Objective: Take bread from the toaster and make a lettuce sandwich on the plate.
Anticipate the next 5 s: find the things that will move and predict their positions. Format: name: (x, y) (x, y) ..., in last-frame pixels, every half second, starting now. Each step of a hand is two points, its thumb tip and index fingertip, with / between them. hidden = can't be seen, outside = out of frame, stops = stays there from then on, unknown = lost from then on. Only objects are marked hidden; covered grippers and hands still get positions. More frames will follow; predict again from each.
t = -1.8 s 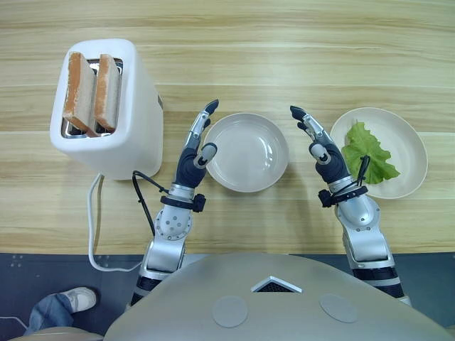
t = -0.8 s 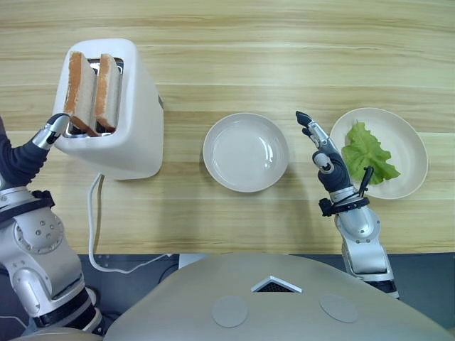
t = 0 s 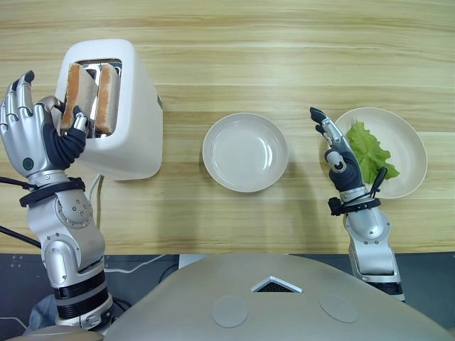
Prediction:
white bread slice: (82, 102) (82, 101) (67, 64) (51, 27) (221, 92) (254, 134) (258, 150) (248, 147) (246, 150) stops
green lettuce leaf: (368, 155) (368, 155) (368, 155) (368, 155) (368, 155) (368, 155) (368, 155) (378, 150) (375, 129) (332, 129) (265, 150)
cream plate: (378, 153) (378, 153) (378, 153) (378, 153) (378, 153) (378, 153) (378, 153) (390, 146) (392, 149) stops
hand on the left: (77, 108)/(63, 107) (98, 119)/(61, 101) (57, 65)/(34, 55) (17, 12)/(8, 9) (197, 81)/(189, 71) (242, 123)/(235, 113) (254, 143)/(247, 129) (241, 124)/(227, 124) (240, 119)/(227, 104) (192, 115)/(152, 85) (122, 127)/(52, 94)
hand on the right: (329, 153)/(311, 108) (330, 152)/(311, 108) (327, 152)/(309, 110) (325, 152)/(307, 112) (411, 106)/(400, 67) (414, 124)/(419, 97) (368, 153)/(381, 120) (375, 155)/(376, 134) (376, 138)/(376, 118) (337, 139)/(334, 120) (271, 157)/(265, 140)

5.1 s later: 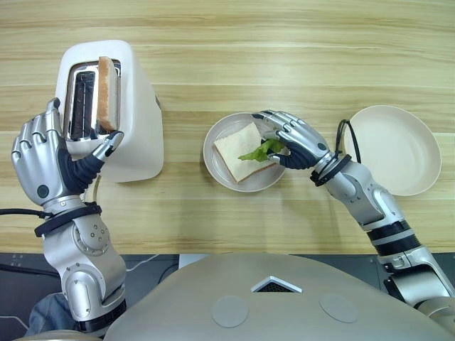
white bread slice: (109, 98) (109, 98) (103, 95) (78, 64) (106, 26) (137, 33) (179, 51) (207, 76) (227, 106) (240, 132) (241, 140)
green lettuce leaf: (263, 151) (251, 155) (251, 157) (252, 157) (251, 153) (249, 152) (243, 150) stops
hand on the left: (122, 133)/(58, 104) (122, 113)/(88, 104) (105, 106)/(84, 102) (63, 58)/(40, 59) (65, 9)/(39, 13) (103, 13)/(81, 12) (151, 36)/(133, 32) (183, 67)/(170, 64) (207, 92)/(198, 87) (223, 116)/(217, 110) (228, 123)/(221, 117)
hand on the right: (269, 157)/(263, 141) (250, 169)/(244, 145) (253, 164)/(247, 118) (258, 169)/(253, 123) (266, 155)/(262, 139) (266, 150)/(262, 141) (259, 149)/(256, 130) (269, 153)/(266, 96) (273, 167)/(268, 104) (264, 190)/(253, 126) (251, 192)/(240, 141)

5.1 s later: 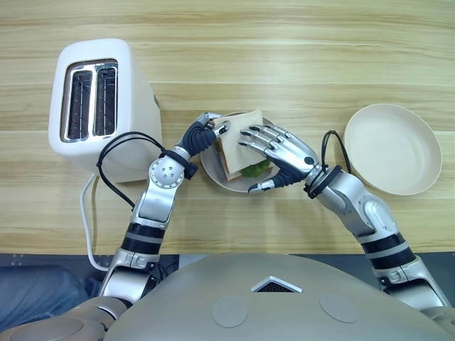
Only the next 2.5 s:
white bread slice: (243, 152) (241, 158) (242, 157) (244, 155) (243, 150) (241, 121)
white bread slice: (242, 141) (240, 151) (241, 150) (246, 145) (245, 139) (243, 109)
green lettuce leaf: (242, 151) (241, 158) (242, 158) (248, 156) (247, 150) (245, 120)
grey plate: (243, 151) (240, 158) (241, 157) (244, 155) (244, 150) (242, 119)
hand on the left: (228, 124)/(221, 117) (219, 114)/(212, 109) (206, 80)/(180, 80) (225, 151)/(226, 146) (239, 212)/(241, 206) (239, 174)/(240, 168)
hand on the right: (249, 190)/(239, 143) (255, 198)/(238, 156) (258, 191)/(243, 149) (275, 172)/(267, 139) (281, 209)/(275, 204) (262, 173)/(257, 168)

